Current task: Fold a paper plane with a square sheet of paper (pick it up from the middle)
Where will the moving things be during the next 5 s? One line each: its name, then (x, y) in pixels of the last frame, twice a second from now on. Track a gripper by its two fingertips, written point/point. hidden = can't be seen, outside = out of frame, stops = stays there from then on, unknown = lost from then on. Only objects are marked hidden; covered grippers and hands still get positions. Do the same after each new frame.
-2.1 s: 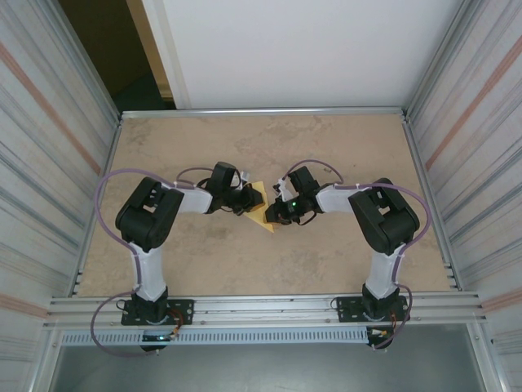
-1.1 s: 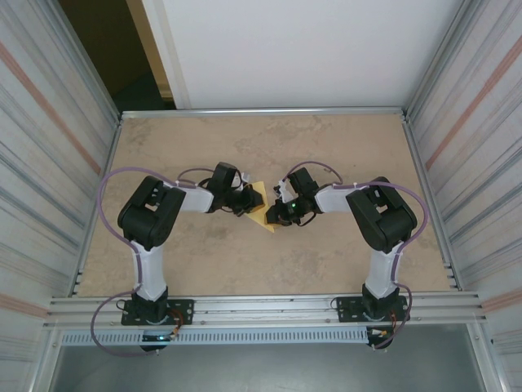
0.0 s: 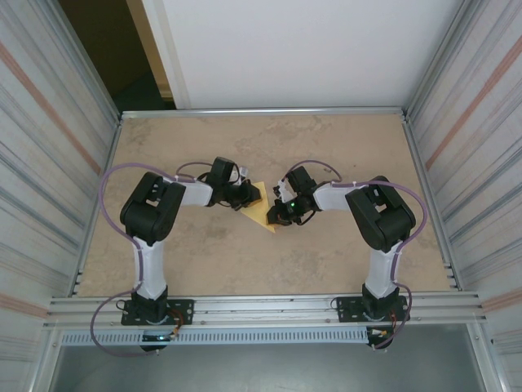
robot's left gripper: (261, 199)/(262, 199) (256, 191)/(257, 190) (255, 191)/(256, 191) (257, 189)/(258, 189) (264, 210)/(265, 210) stops
robot's right gripper: (267, 222)/(269, 223) (268, 223)/(269, 223) (268, 223)/(269, 223) (268, 223)/(269, 223) (268, 223)/(269, 223) (268, 223)/(269, 223) (277, 212)/(280, 213) (268, 220)/(268, 220) (268, 222)/(268, 222) (279, 237)/(279, 238) (267, 217)/(268, 217)

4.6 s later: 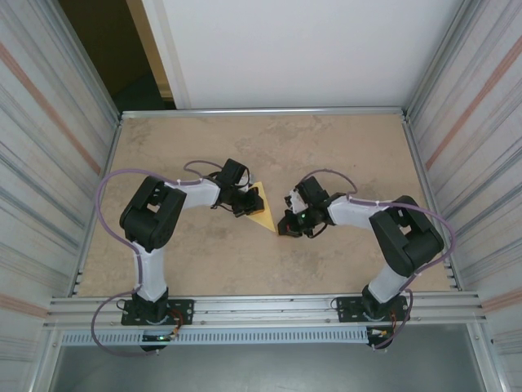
yellow folded paper: (254, 203) (254, 204) (254, 204) (254, 204) (254, 204) (254, 204) (255, 204) (255, 186) (253, 170) (255, 165) (253, 162)
robot's left gripper: (262, 210)/(263, 209) (262, 210)/(263, 209) (253, 201)/(254, 201) (240, 186)/(241, 185) (224, 169)/(228, 167) (224, 203)/(233, 194) (229, 200)/(239, 191) (233, 193)/(241, 185) (256, 183)/(261, 179) (260, 176)/(262, 174) (260, 177)/(261, 176)
robot's right gripper: (277, 233)/(278, 233) (268, 220)/(268, 220) (269, 221)/(270, 221) (269, 221)/(270, 221) (266, 213)/(272, 215) (266, 195)/(273, 197) (260, 200)/(264, 201) (261, 191)/(261, 191) (260, 165)/(261, 166) (261, 161)/(261, 161) (266, 157)/(269, 161)

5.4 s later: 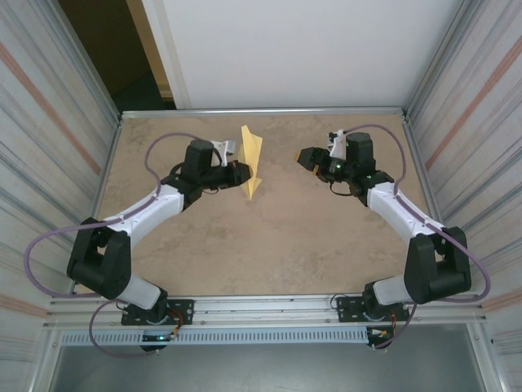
yellow folded paper: (250, 160) (223, 160) (231, 181) (237, 189) (241, 193) (245, 194) (249, 194) (256, 196) (273, 206) stops
robot's left gripper: (252, 173)/(253, 173) (233, 177)/(234, 177) (231, 194)/(232, 196) (235, 197)/(239, 201) (252, 210)/(262, 214) (244, 201)/(258, 203) (233, 199)/(245, 196) (247, 205)/(256, 199) (261, 215)/(267, 209) stops
robot's right gripper: (296, 157)/(305, 164) (312, 166)/(324, 173) (315, 171)/(327, 179) (314, 172)/(326, 179) (313, 172)/(326, 179) (312, 171)/(325, 180) (303, 178)/(317, 187) (286, 190)/(297, 200) (280, 206)/(290, 217) (280, 213)/(287, 220) (277, 211)/(282, 217)

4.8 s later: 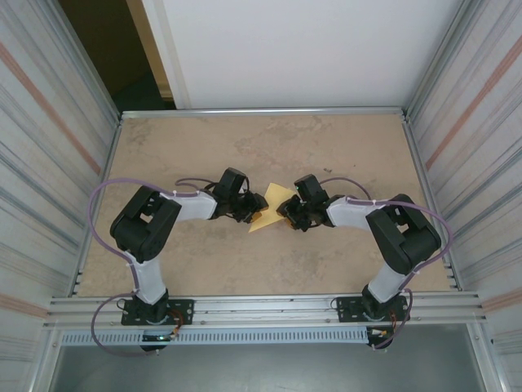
yellow folded paper: (273, 205) (273, 204) (273, 204) (277, 201) (281, 200) (284, 200) (285, 203) (286, 205) (287, 209) stops
robot's left gripper: (261, 215)/(267, 209) (261, 215)/(267, 209) (261, 215)/(268, 208) (258, 207)/(269, 203) (267, 211)/(278, 218) (273, 210)/(280, 219) (275, 209)/(281, 217) (274, 215)/(277, 219) stops
robot's right gripper: (279, 213)/(285, 219) (276, 207)/(280, 212) (278, 210)/(279, 211) (284, 207)/(284, 208) (288, 204)/(288, 204) (287, 203)/(288, 203) (287, 202)/(288, 203) (288, 196)/(297, 210) (303, 192)/(313, 207) (293, 201)/(304, 217) (285, 206)/(294, 218)

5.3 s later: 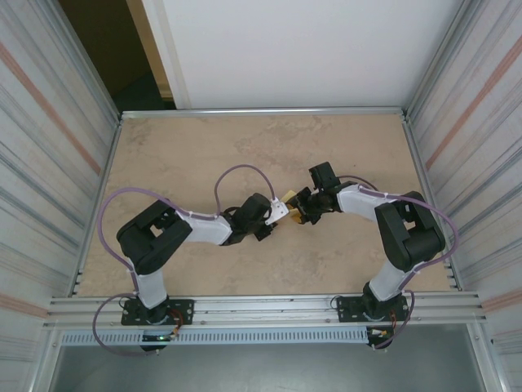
yellow folded paper: (284, 209) (283, 208) (282, 207) (282, 208) (283, 209) (284, 209) (275, 206) (271, 203) stops
robot's right gripper: (287, 208)/(292, 216) (288, 210)/(290, 211) (288, 210)/(289, 211) (287, 210)/(288, 211) (286, 205)/(295, 218) (302, 197)/(311, 211) (303, 198)/(314, 211) (284, 200)/(298, 207) (273, 201)/(287, 206) stops

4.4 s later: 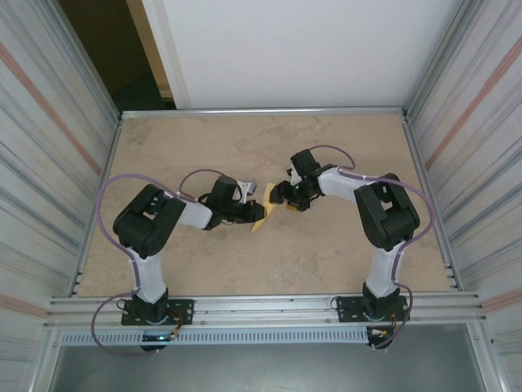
robot's left gripper: (266, 215)/(267, 215) (266, 215)/(268, 215) (260, 220)/(263, 219) (258, 219)/(261, 219) (258, 222)/(260, 221) (258, 225)/(260, 224) (258, 224)/(260, 224) (256, 216)/(260, 215) (265, 216)/(266, 216) stops

